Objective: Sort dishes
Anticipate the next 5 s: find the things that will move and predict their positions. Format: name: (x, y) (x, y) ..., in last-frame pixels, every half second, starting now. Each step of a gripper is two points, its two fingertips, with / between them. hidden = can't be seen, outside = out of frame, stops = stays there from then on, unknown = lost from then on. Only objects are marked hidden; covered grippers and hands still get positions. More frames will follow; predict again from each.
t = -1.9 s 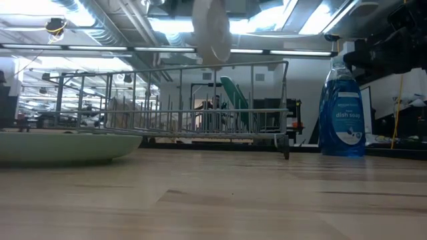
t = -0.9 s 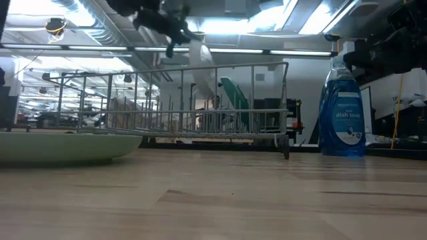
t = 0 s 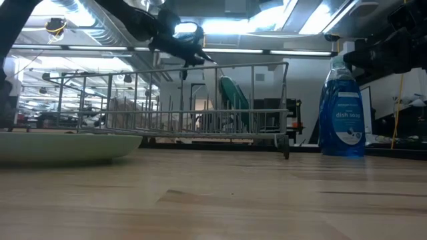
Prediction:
white plate: (213, 89) (213, 95) (216, 104) stops
robot's left gripper: (214, 61)/(214, 61) (213, 67)/(213, 67) (217, 84)/(217, 84) (215, 86)/(217, 82) (206, 88)/(210, 80) (207, 69)/(209, 61) (220, 21)/(218, 11) (180, 26)/(182, 18) (133, 26)/(135, 16) (87, 69)/(84, 63) (56, 108)/(51, 106)

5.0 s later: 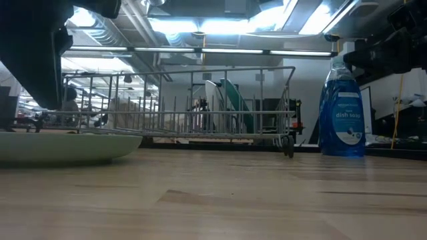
light green plate: (57, 147) (57, 147) (57, 147) (57, 147) (88, 105) (127, 53) (167, 1) (184, 17) (184, 59) (190, 71) (195, 83)
robot's left gripper: (56, 108)/(51, 106) (66, 115)/(63, 117) (65, 148)/(62, 158) (64, 157)/(64, 168) (90, 138)/(90, 138) outside outside outside (190, 33)/(190, 33) (200, 61)/(200, 61) (199, 72)/(199, 72)

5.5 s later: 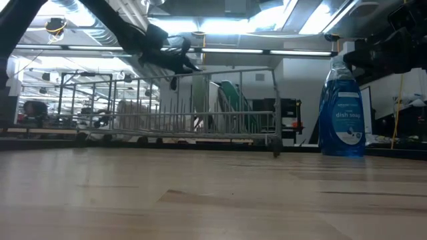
light green plate: (200, 95) (200, 98) (200, 100) (199, 103) (201, 109) (201, 114) stops
robot's left gripper: (202, 72)/(202, 72) (201, 69)/(201, 69) (204, 77)/(204, 77) (204, 78)/(204, 78) (201, 86)/(201, 86) (197, 93)/(198, 91) (191, 95)/(195, 91) (186, 92)/(189, 88) (184, 64)/(187, 60) (183, 38)/(183, 32) (131, 29)/(132, 19)

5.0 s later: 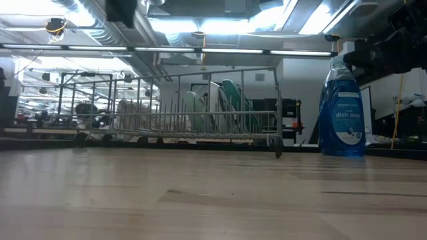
orange plate: hidden hidden hidden hidden hidden hidden hidden hidden (3, 37) (89, 15) hidden
robot's left gripper: (131, 29)/(132, 19) outside outside outside outside outside outside outside outside outside outside

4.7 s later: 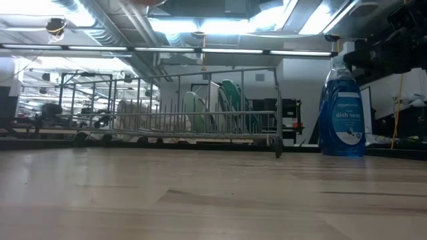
orange plate: (146, 0) hidden (253, 22) (239, 57) (237, 77) (232, 98) (231, 99) stops
robot's left gripper: outside outside outside (239, 15)/(239, 15) (234, 35)/(234, 35) (224, 66)/(224, 64) (217, 73)/(221, 64) (212, 74)/(216, 63) (203, 62)/(205, 49) (152, 30)/(156, 14) (48, 26)/(54, 10)

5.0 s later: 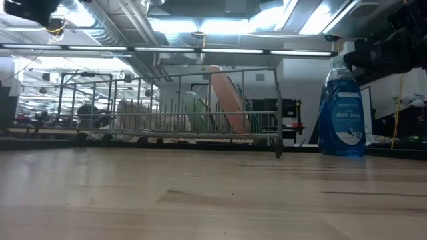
robot's left gripper: (48, 26)/(54, 10) outside outside outside outside outside outside outside outside outside outside

